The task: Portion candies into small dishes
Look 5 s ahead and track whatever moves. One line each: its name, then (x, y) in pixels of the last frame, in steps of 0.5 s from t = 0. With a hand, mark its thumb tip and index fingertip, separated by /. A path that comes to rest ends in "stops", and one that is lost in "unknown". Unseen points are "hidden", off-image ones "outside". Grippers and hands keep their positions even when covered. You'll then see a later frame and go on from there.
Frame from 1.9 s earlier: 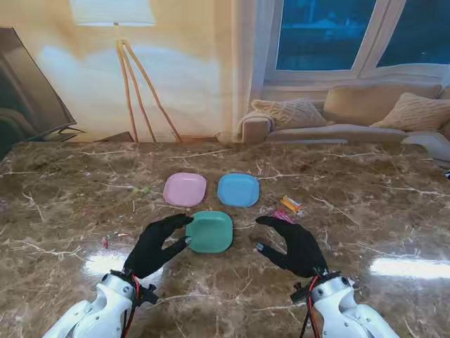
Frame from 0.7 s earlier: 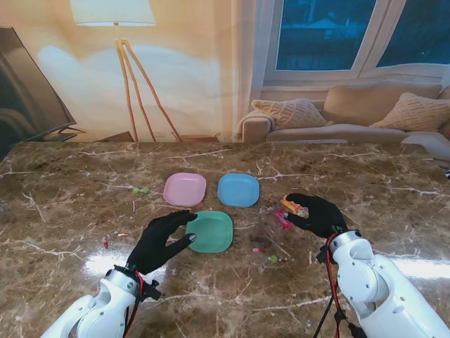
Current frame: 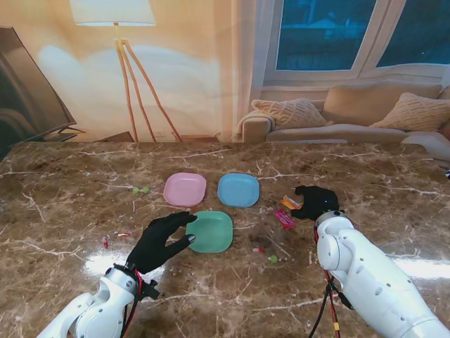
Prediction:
orange wrapped candy: (291, 205) (291, 205) (291, 205) (292, 204) (291, 204) (290, 205) (289, 207) (274, 195) (249, 182) (241, 184) (238, 190)
left robot hand: (193, 238)/(195, 218) (188, 237)/(191, 218) (184, 238)/(186, 219) (183, 238)/(185, 219) (183, 239)/(185, 221) (183, 239)/(186, 222) (183, 238)/(186, 221) (183, 237)/(185, 221) (179, 237)/(181, 221) stops
right robot hand: (292, 213)/(296, 193) (289, 212)/(293, 194) (288, 209)/(290, 196) (290, 207)/(289, 197) (290, 206)/(288, 196) (291, 208)/(288, 198) (289, 210)/(286, 200) (273, 198)/(271, 188) (248, 186)/(247, 176) (241, 187)/(240, 177) (238, 188)/(236, 179)

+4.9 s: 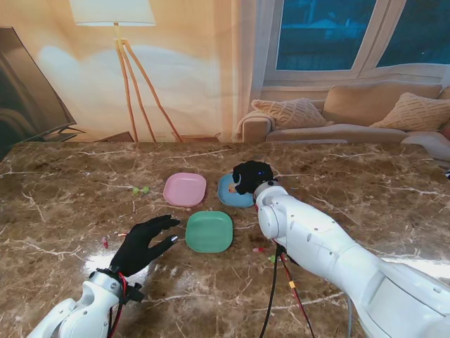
magenta wrapped candy: hidden hidden hidden (284, 219) (284, 219) (285, 219) (285, 219) (283, 218) (274, 210) (262, 199) (251, 188)
right robot hand: (238, 189)/(236, 180) (239, 186)/(237, 172) (266, 205)/(267, 189) (281, 220)/(285, 204) (283, 226)/(286, 211) (285, 224)/(283, 212) (284, 223)/(282, 212) (282, 223)/(279, 210) (275, 215)/(271, 203) (262, 204)/(260, 192) (250, 192)/(248, 181)

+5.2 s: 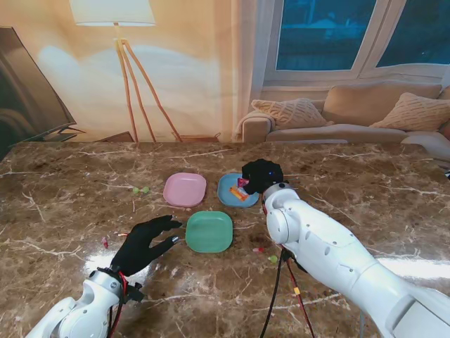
magenta wrapped candy: (247, 184) (241, 188) (236, 192) (230, 196) stops
right robot hand: (246, 188)/(245, 177) (247, 190)/(245, 177) (248, 191)/(246, 177) (248, 193)/(246, 177) (266, 223)/(264, 208) (275, 258)/(273, 239) (274, 268)/(271, 249) (276, 268)/(275, 251) (276, 267)/(275, 252) stops

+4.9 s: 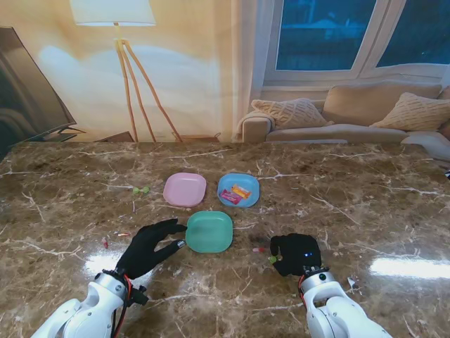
round green candy: (273, 260) (272, 258) (273, 258) (271, 252) (259, 233) (243, 231) (227, 228) (219, 227) stops
right robot hand: (275, 264)/(274, 254) (273, 263)/(272, 254) (274, 263)/(273, 254) (271, 257)/(271, 248) (260, 237)/(258, 228) (244, 235)/(241, 226) (227, 232)/(224, 223) (219, 230)/(216, 221) (223, 226)/(220, 215) (238, 236)/(235, 223) (254, 248)/(250, 236)

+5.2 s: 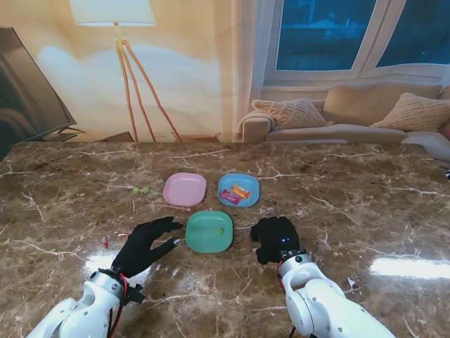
small red and pink candy: (259, 249) (259, 250) (258, 251) (258, 251) (257, 250) (256, 249) (257, 248) (257, 245) (241, 227) (218, 198) (204, 186)
left robot hand: (179, 241)/(182, 226) (179, 241)/(183, 226) (179, 241)/(183, 226) (179, 241)/(183, 226) (179, 241)/(183, 226) (178, 242)/(181, 227) (178, 242)/(181, 227) (178, 241)/(181, 227) (178, 240)/(181, 226) (174, 238)/(177, 224) (170, 237)/(173, 222)
right robot hand: (258, 252)/(255, 239) (260, 256)/(257, 245) (260, 256)/(258, 246) (259, 255)/(257, 246) (258, 254)/(255, 246) (258, 253)/(254, 245) (258, 252)/(255, 244) (258, 250)/(254, 241) (243, 231)/(239, 222) (219, 202)/(215, 194) (206, 190)/(201, 182)

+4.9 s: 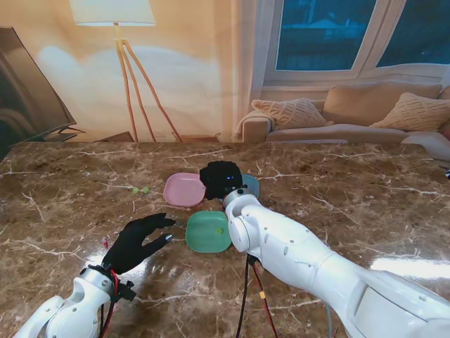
small red and pink candy: (207, 187) (193, 184) (188, 185) (188, 189) stops
left robot hand: (171, 237)/(174, 222) (165, 237)/(168, 224) (162, 239)/(166, 225) (162, 239)/(165, 225) (163, 239)/(166, 225) (169, 237)/(172, 223) (175, 235)/(178, 220) (181, 233)/(184, 218) (183, 224)/(186, 210) (165, 214)/(170, 199) (146, 203)/(153, 189)
right robot hand: (208, 191)/(204, 183) (194, 189)/(191, 179) (188, 189)/(186, 179) (188, 190)/(187, 179) (192, 187)/(189, 173) (215, 186)/(211, 174) (233, 207)/(231, 190) (251, 228)/(252, 207) (264, 243)/(267, 218) (263, 241)/(266, 217) (262, 238)/(265, 215)

